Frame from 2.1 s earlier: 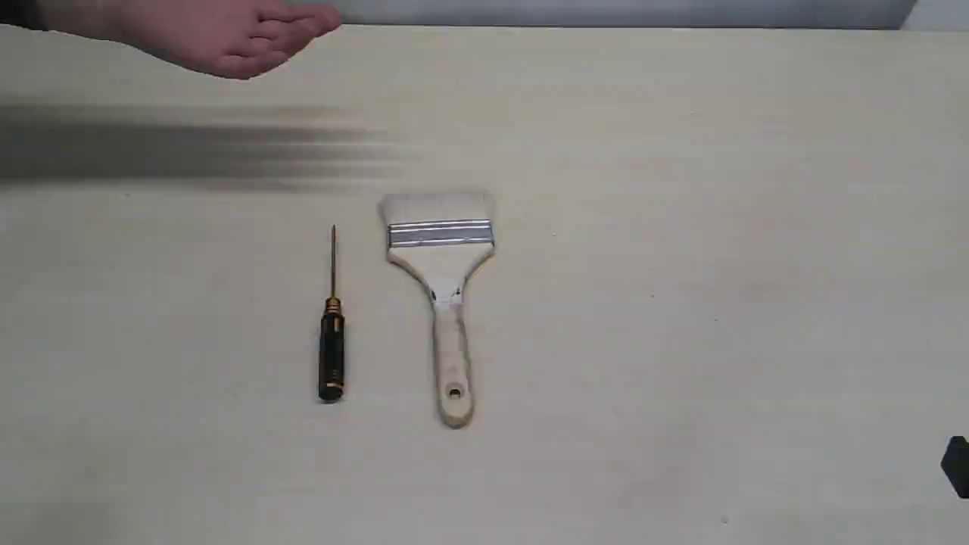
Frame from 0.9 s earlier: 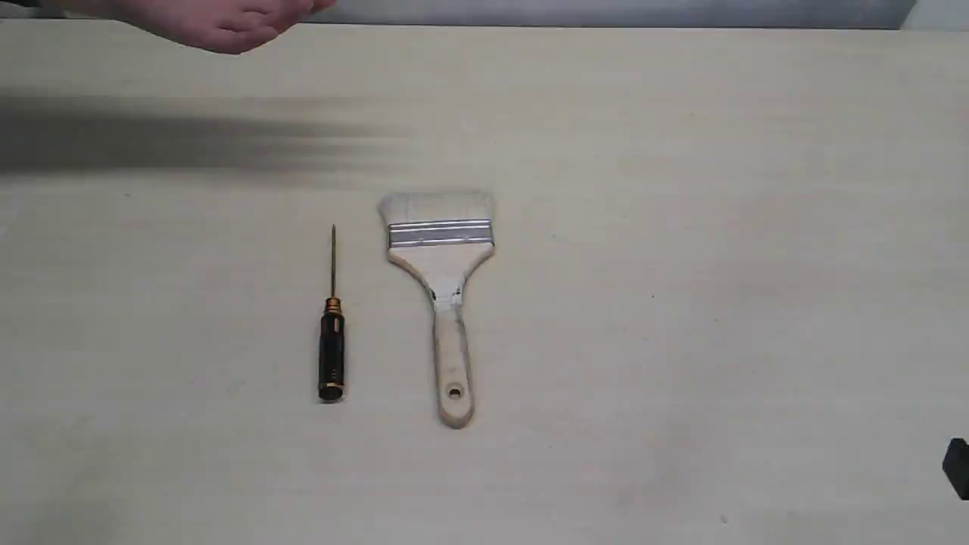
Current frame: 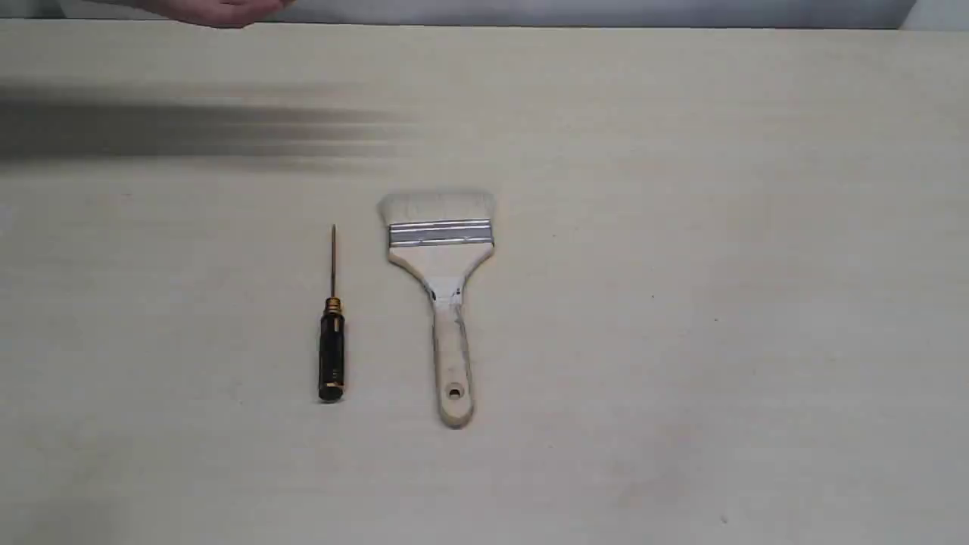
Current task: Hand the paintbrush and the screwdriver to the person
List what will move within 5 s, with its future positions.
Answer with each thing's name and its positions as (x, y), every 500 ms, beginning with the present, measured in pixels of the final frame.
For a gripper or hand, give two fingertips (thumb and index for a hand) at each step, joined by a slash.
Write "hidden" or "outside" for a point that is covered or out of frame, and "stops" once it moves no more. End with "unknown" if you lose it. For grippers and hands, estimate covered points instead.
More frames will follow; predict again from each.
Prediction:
person's hand: (250, 0)/(315, 0) (247, 0)/(312, 0) (245, 0)/(309, 0) (242, 0)/(306, 0) (257, 0)/(321, 0) (270, 0)/(334, 0) stops
robot's right gripper: outside outside outside outside outside (447, 26)/(502, 11) (384, 149)/(466, 119) (390, 264)/(461, 231) (387, 302)/(465, 272) (415, 294)/(478, 273) (407, 310)/(467, 289)

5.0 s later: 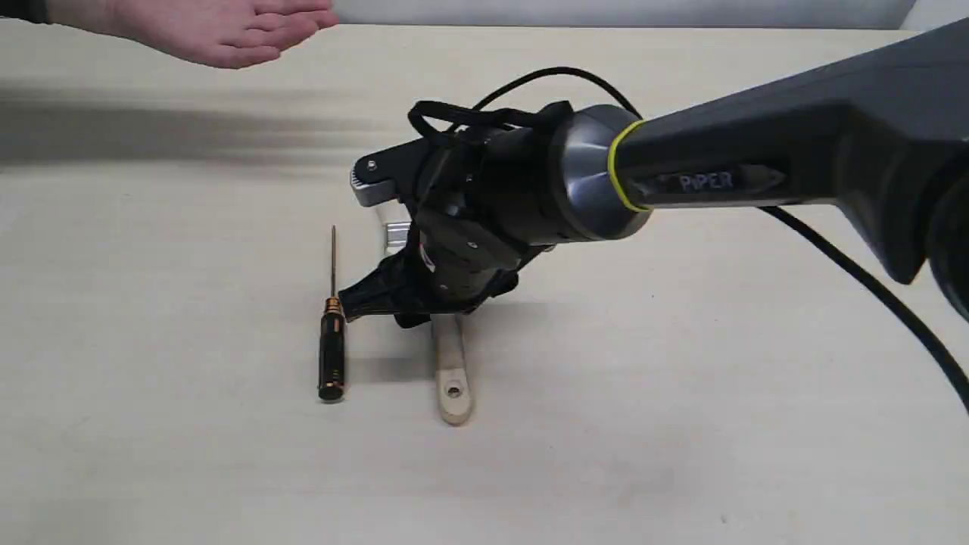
wide paintbrush with wooden handle: (442, 298) (433, 297) (425, 288) (370, 225) (315, 162) (260, 100) hidden hidden hidden hidden hidden
black and gold screwdriver: (332, 322) (332, 322) (332, 322) (332, 322) (332, 322) (332, 322) (332, 322) (332, 322) (332, 322) (335, 320) (278, 257)
person's hand: (272, 0)/(333, 5) (272, 0)/(333, 5) (269, 0)/(336, 18) (255, 6)/(325, 50) (241, 12)/(314, 82) (227, 18)/(303, 114) outside outside (83, 3)/(153, 48) (209, 6)/(275, 78) (273, 26)/(344, 121)
robot's right gripper: (407, 310)/(467, 289) (417, 304)/(454, 291) (411, 289)/(449, 274) (360, 161)/(403, 149) (216, 43)/(265, 35) (247, 123)/(317, 106) (295, 142)/(371, 127) (293, 256)/(367, 233) (299, 321)/(365, 296) (314, 338)/(360, 320) (322, 341)/(346, 328)

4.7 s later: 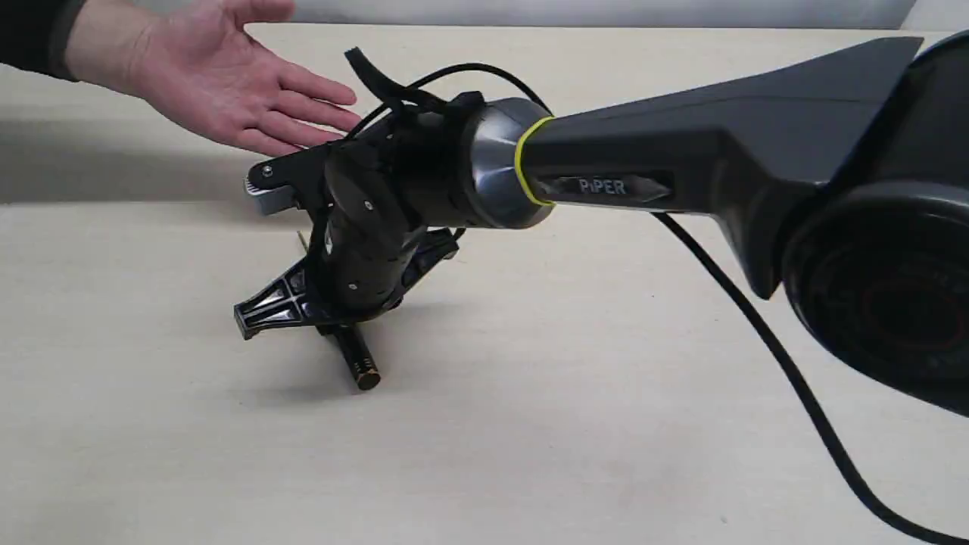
black and gold screwdriver: (338, 318) (238, 216) (139, 114) (210, 117) hidden hidden hidden hidden hidden hidden hidden
person's hand: (292, 8)/(356, 98) (260, 38)/(337, 136) (227, 68)/(318, 174) (235, 53)/(315, 191) outside outside outside outside outside outside outside
robot's right gripper: (325, 333)/(348, 323) (249, 320)/(275, 302) (109, 126)/(142, 109) (166, 158)/(237, 128) (249, 84)/(257, 80) (383, 78)/(390, 73) (634, 167)/(641, 162) (859, 238)/(866, 233) outside outside outside

